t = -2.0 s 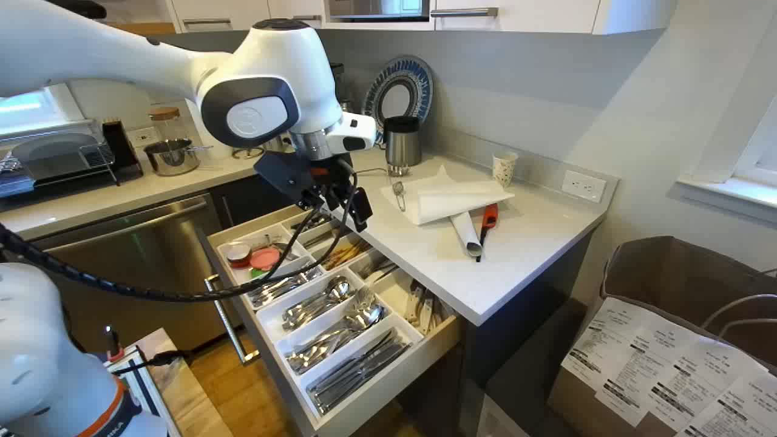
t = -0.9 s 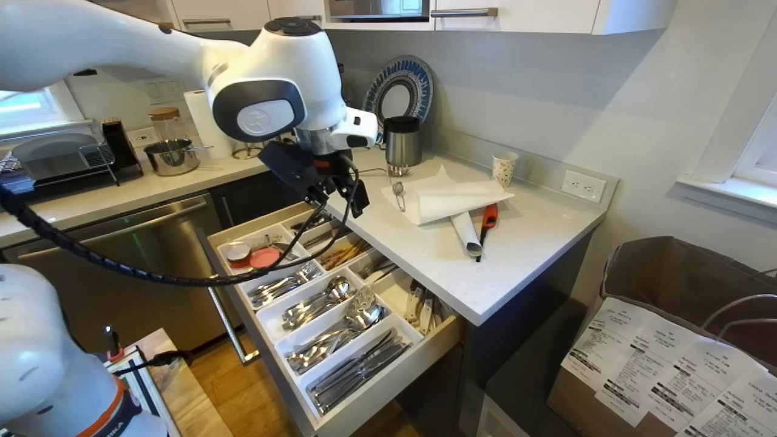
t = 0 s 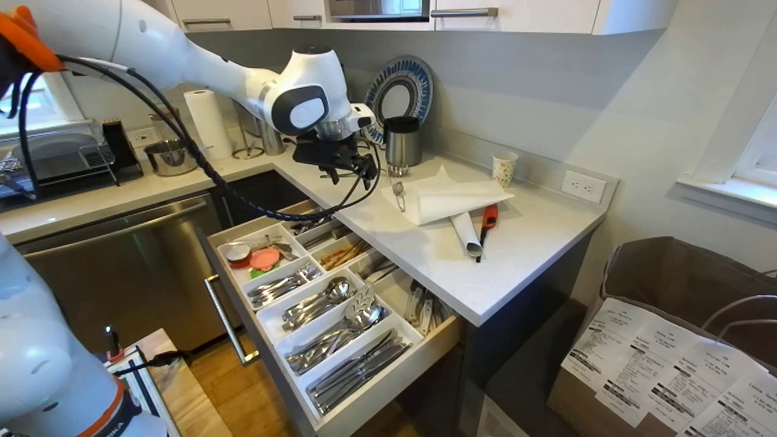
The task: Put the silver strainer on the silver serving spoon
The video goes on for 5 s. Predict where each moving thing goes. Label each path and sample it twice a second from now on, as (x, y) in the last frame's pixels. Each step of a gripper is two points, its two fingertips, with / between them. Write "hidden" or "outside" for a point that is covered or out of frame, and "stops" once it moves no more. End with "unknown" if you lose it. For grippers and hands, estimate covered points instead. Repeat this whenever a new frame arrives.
small silver strainer: (399, 195) (399, 195) (399, 195) (399, 195) (399, 195) (399, 195) (399, 195) (399, 195) (399, 194) (397, 186) (390, 175)
gripper: (367, 188)/(338, 183) (373, 186)/(343, 184) (380, 183)/(351, 184) (389, 194)/(362, 197) (400, 192)/(374, 198) (407, 192)/(382, 199) (402, 196)/(392, 199) (405, 198)/(393, 201) (400, 199)/(399, 200) (400, 190)/(399, 190) (389, 177)/(388, 177)

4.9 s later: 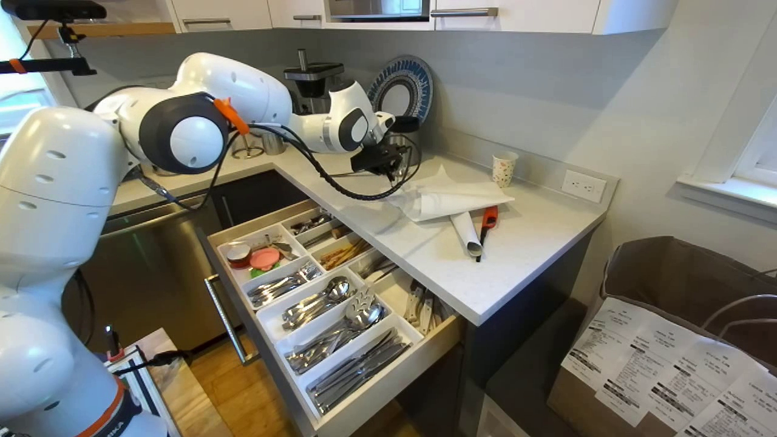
gripper: (393, 179)/(392, 180) (386, 175)/(385, 175) (386, 175)/(385, 175) (388, 170)/(388, 170) (397, 167)/(396, 168) (399, 169)/(398, 170) (397, 172)/(397, 173) (398, 173)/(398, 173) (398, 173)/(397, 173) (402, 169)/(393, 176) (399, 157)/(378, 169)

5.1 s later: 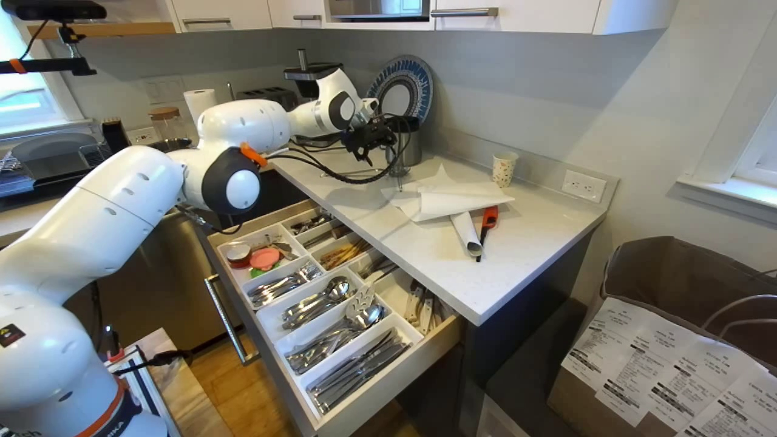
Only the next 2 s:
gripper: (394, 153)/(373, 164) (388, 152)/(363, 158) (391, 151)/(366, 152) (383, 165)/(360, 162) (384, 164)/(361, 161)

